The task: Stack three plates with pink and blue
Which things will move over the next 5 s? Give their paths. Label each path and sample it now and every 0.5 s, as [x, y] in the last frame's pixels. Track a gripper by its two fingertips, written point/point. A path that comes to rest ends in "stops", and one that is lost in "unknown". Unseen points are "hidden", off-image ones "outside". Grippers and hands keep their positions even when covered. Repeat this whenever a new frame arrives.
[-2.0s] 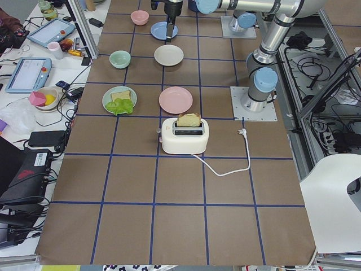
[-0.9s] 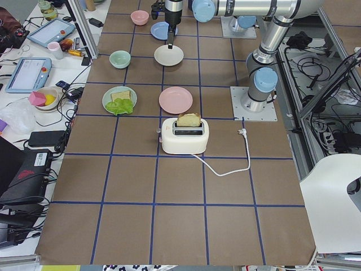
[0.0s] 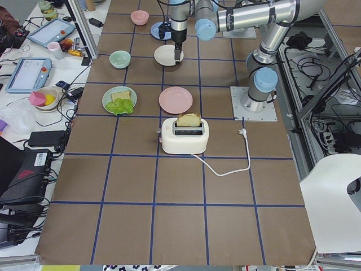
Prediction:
robot's left gripper: [178, 66]/[179, 55] [181, 72]/[182, 61] [181, 77]/[183, 67] [184, 81]/[185, 71] [183, 87]/[185, 77] [182, 90]/[184, 80] [180, 92]/[183, 82] [180, 94]/[183, 85] [178, 95]/[181, 87] [178, 94]/[180, 89] [179, 91]/[179, 91]

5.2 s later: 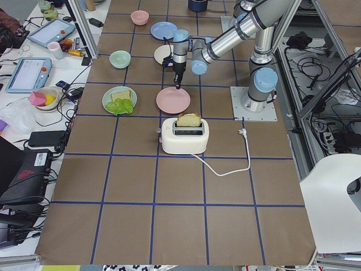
pink plate: [173, 100] [168, 87] [165, 75] [166, 68] [167, 61] [167, 56] [167, 57] [167, 55] stops
blue plate: [164, 30] [164, 30] [164, 30] [164, 30] [164, 31] [163, 31] [162, 30] [160, 28] [159, 25] stops
robot's left gripper: [178, 90]/[179, 90] [173, 77]/[173, 77] [173, 67]/[173, 66] [175, 61]/[175, 61] [178, 55]/[178, 55] [178, 51]/[178, 51] [179, 52]/[179, 52] [178, 46]/[178, 46] [180, 46]/[180, 45] stops
robot's right gripper: outside [168, 3]/outside [164, 17]/[165, 10] [165, 24]/[165, 17] [165, 26]/[165, 21] [164, 23]/[164, 23] [162, 22]/[162, 22] [162, 21]/[162, 21] [160, 17]/[160, 16] [158, 13]/[158, 13] [158, 13]/[158, 13]

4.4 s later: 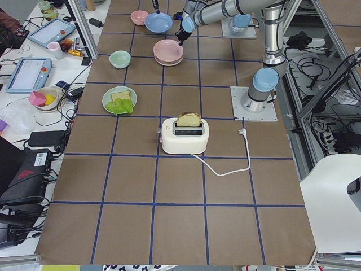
blue plate: [159, 23] [158, 22] [158, 22] [158, 25] [159, 29] [161, 34] [164, 41] [168, 48] [169, 51] stops
robot's left gripper: [181, 46]/[181, 46] [182, 47]/[182, 47] [181, 47]/[181, 46] [176, 42]/[182, 40] [171, 32]/[180, 30] [165, 28]/[175, 25] [160, 28]/[169, 22] [156, 32]/[165, 25] [157, 39]/[164, 28] [161, 45]/[167, 34] [165, 45]/[170, 34]
robot's right gripper: [158, 13]/[158, 13] [158, 13]/[158, 13] [158, 13]/[158, 13] [158, 14]/[158, 13] [160, 20]/[160, 19] [161, 23]/[161, 23] [163, 26]/[163, 25] [169, 35]/[169, 35] [170, 43]/[170, 43] [168, 41]/[168, 38] [160, 19]/[160, 10]

